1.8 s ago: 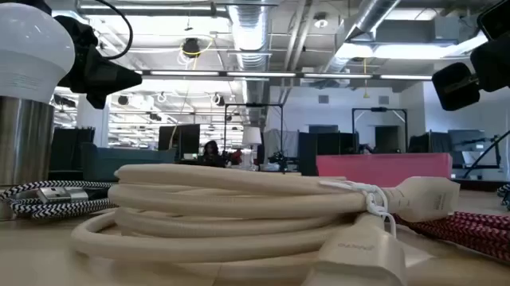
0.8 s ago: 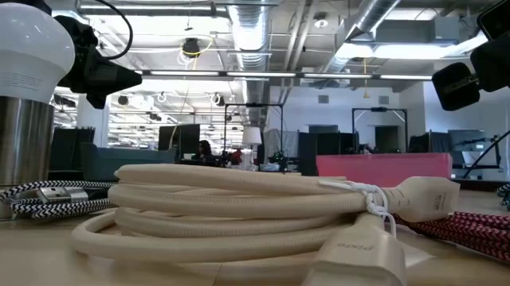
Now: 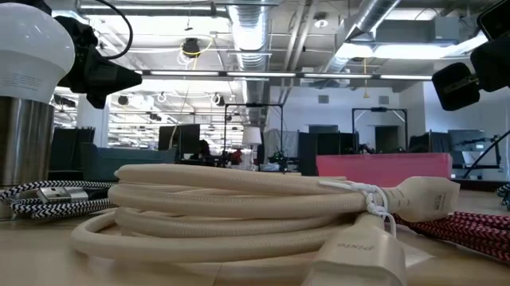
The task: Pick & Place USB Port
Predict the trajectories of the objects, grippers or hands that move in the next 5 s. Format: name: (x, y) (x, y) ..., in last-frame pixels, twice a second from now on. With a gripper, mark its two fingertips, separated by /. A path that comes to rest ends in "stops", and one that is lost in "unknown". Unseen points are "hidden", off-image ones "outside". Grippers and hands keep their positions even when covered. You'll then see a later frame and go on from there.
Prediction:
robot's left gripper: (141, 82)/(141, 79) (142, 82)/(141, 79) (142, 79)/(141, 77) (143, 68)/(142, 65) (140, 38)/(139, 33) (138, 31)/(137, 25) (138, 30)/(137, 25) (138, 29)/(136, 24) (137, 26)/(135, 20) (158, 15)/(157, 11) (183, 5)/(183, 1)
robot's right gripper: (477, 58)/(477, 58) (477, 58)/(477, 58) (477, 58)/(477, 58) (429, 51)/(429, 51) (413, 13)/(413, 13) outside outside outside outside outside (374, 2)/(374, 2)

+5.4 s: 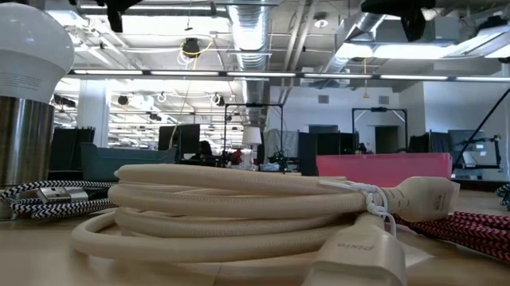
robot's left gripper: outside outside outside (192, 18)/(193, 15) (199, 34)/(200, 34) (217, 24)/(217, 24) (224, 51)/(224, 51) (228, 74)/(228, 74) (240, 110)/(240, 110) (243, 123)/(238, 125) (249, 138)/(246, 141)
robot's right gripper: (360, 11)/(360, 11) (321, 33)/(321, 33) (296, 52)/(296, 52) (301, 44)/(301, 44) (321, 37)/(321, 37) (323, 41)/(323, 41) (328, 46)/(328, 47) (330, 49)/(330, 49) (334, 54)/(334, 54) (337, 57)/(337, 57) (337, 57)/(337, 57)

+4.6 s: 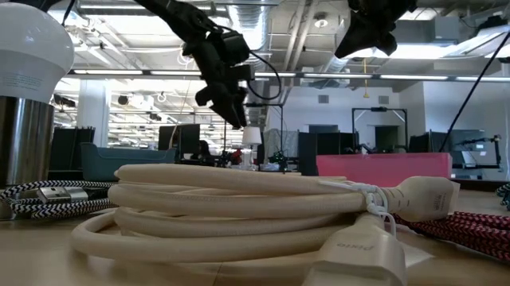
dark blue USB cable: hidden hidden hidden hidden hidden hidden (214, 94) (168, 81) (143, 123) (131, 144) (127, 153)
robot's left gripper: (244, 127)/(238, 129) (246, 141)/(243, 144) (247, 161)/(243, 165) (246, 175)/(243, 180) (248, 180)/(246, 183) (254, 160)/(254, 160) (237, 72)/(237, 72) (187, 66)/(187, 66) (168, 120)/(168, 120) (152, 136)/(152, 136) (144, 146)/(145, 146)
robot's right gripper: (337, 57)/(337, 57) (337, 57)/(337, 57) (337, 57)/(337, 57) (337, 57)/(337, 57) (337, 57)/(337, 57) (337, 58)/(337, 58) (346, 38)/(346, 38) (354, 27)/(354, 27) stops

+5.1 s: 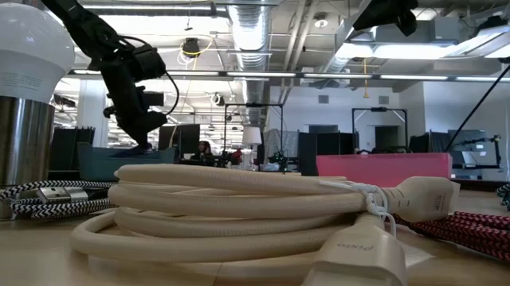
robot's left gripper: (144, 146)/(145, 146) (153, 138)/(158, 140) (177, 80)/(180, 78) (189, 1)/outside outside stops
robot's right gripper: (354, 28)/(354, 29) (354, 28)/(354, 28) (354, 28)/(354, 28) (350, 21)/(350, 21) (347, 11)/(347, 11) (332, 9)/(332, 9) (326, 32)/(331, 40) (312, 71)/(329, 84) (330, 118)/(351, 124) (322, 154)/(341, 156) (327, 170)/(345, 170)

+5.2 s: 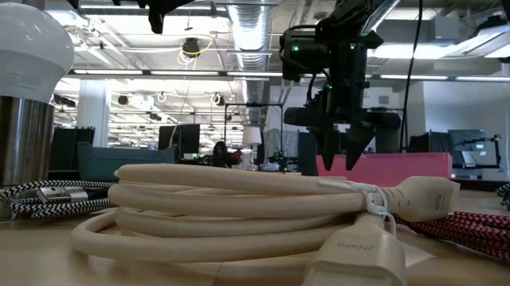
coiled beige cable: (303, 188) (303, 188) (304, 188) (305, 188) (280, 146) (292, 108) (321, 113) (351, 117) (370, 128) (372, 148) (370, 162)
robot's right gripper: (329, 170)/(347, 169) (329, 170)/(346, 169) (331, 192)/(348, 190) (338, 188)/(339, 188) (297, 144)/(298, 144) (316, 103)/(317, 103) (345, 66)/(345, 66) (378, 98)/(378, 98) (392, 125)/(392, 125) (396, 145)/(396, 145) (395, 158)/(395, 158)

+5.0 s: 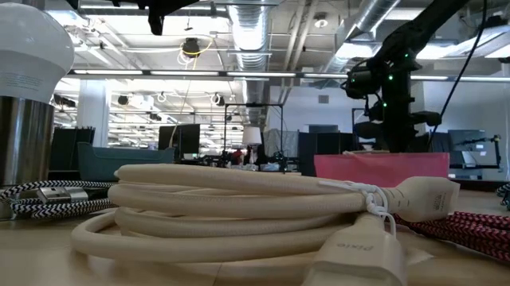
robot's right gripper: (395, 158)/(395, 158) (386, 153)/(391, 153) (370, 118)/(375, 120) (341, 39)/(343, 44) outside outside outside outside outside outside outside/(498, 136)

